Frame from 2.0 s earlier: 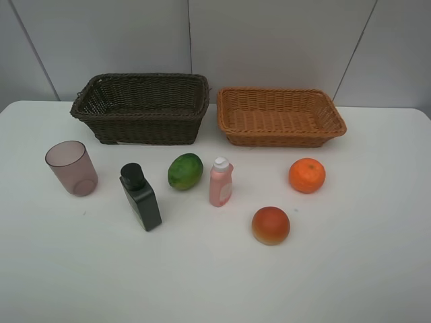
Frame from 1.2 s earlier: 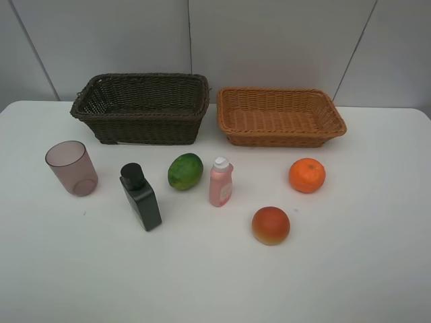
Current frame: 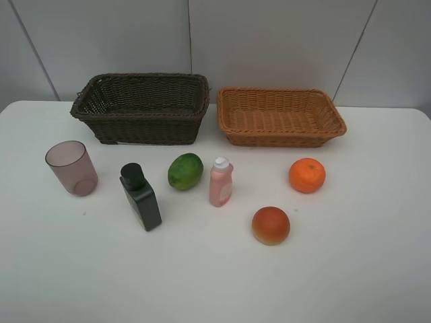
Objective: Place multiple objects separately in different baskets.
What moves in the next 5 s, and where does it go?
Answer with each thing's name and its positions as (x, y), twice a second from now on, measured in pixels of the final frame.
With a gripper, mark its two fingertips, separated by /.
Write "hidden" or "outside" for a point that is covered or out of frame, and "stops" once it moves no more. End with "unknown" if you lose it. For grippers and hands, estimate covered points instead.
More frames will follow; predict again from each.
orange: (307, 176) (307, 176) (307, 176) (307, 176) (307, 176) (307, 176) (307, 176) (307, 176) (308, 176) (313, 175) (320, 148)
black robot gripper: outside outside (337, 131)/(392, 129) (299, 145)/(347, 148) (291, 153)/(340, 157) (289, 163)/(337, 166) (289, 173)/(335, 175) (286, 183)/(329, 184) (288, 187)/(325, 188) (292, 186)/(330, 187) (298, 162)/(339, 159)

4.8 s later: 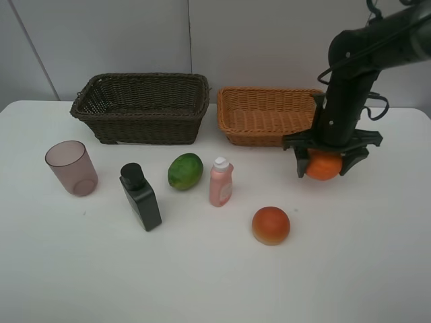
orange: (323, 163) (315, 115) (296, 106) (290, 105) (284, 105) stops
black robot gripper: (300, 177)/(341, 175) (294, 130)/(332, 126) (277, 119)/(312, 115) (275, 118)/(311, 114) (273, 116)/(311, 113) (264, 110)/(305, 106) (244, 100)/(289, 92) (251, 130)/(298, 117) (283, 184)/(334, 168) (279, 209)/(332, 200) (270, 214)/(324, 208)

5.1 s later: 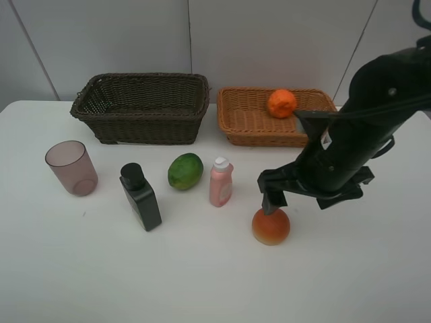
red-orange peach: (271, 225) (271, 225) (271, 225) (275, 227) (275, 227) (275, 227) (278, 228) (276, 226) (277, 218) (294, 168) (293, 119)
black robot gripper: (267, 214)/(322, 208) (260, 205)/(316, 210) (253, 207)/(306, 215) (253, 224)/(306, 232) (252, 224)/(304, 232) (252, 227)/(304, 233) (258, 228)/(298, 230) (255, 226)/(294, 229) (257, 219)/(295, 220) (273, 176)/(311, 163) (273, 126)/(310, 113)

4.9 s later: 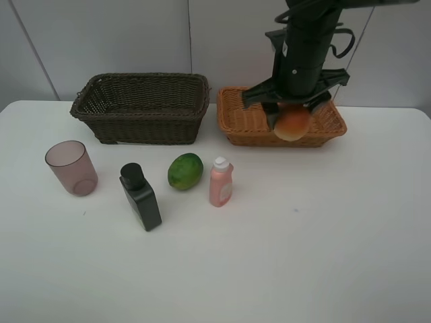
red-orange peach: (292, 122) (298, 103) (303, 92) (298, 111) (293, 125) stops
black robot gripper: (271, 130)/(309, 116) (280, 108)/(316, 100) (286, 96)/(319, 92) (282, 110)/(316, 108) (274, 112)/(318, 115) (259, 120)/(310, 124) (230, 130)/(286, 137) (205, 145)/(262, 155) (196, 163)/(249, 174) (197, 177)/(249, 186) (207, 183)/(238, 188)

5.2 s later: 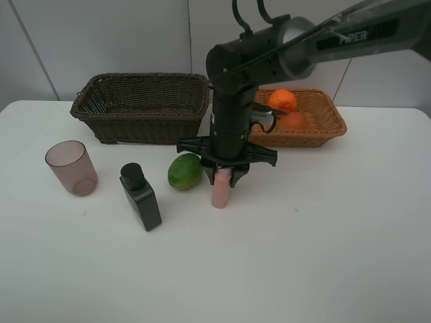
pink bottle with white cap: (222, 184) (222, 184) (228, 174) (218, 128) (199, 111) (178, 103) (163, 97) (165, 99) (171, 106) (176, 111) (181, 113)
black robot gripper: (212, 184)/(232, 187) (213, 185)/(233, 187) (218, 177)/(239, 174) (208, 130)/(229, 120) (189, 114)/(208, 106) (168, 106)/(185, 102) (154, 100)/(168, 100) (157, 101)/(172, 101) (152, 101)/(183, 100) (172, 97)/(210, 92) (204, 90)/(244, 83)

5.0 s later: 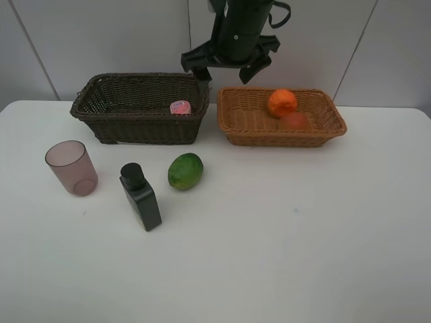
black robot gripper: (204, 90)/(244, 83) (278, 99)/(325, 93) (385, 110)/(430, 108) outside outside outside outside outside outside outside outside

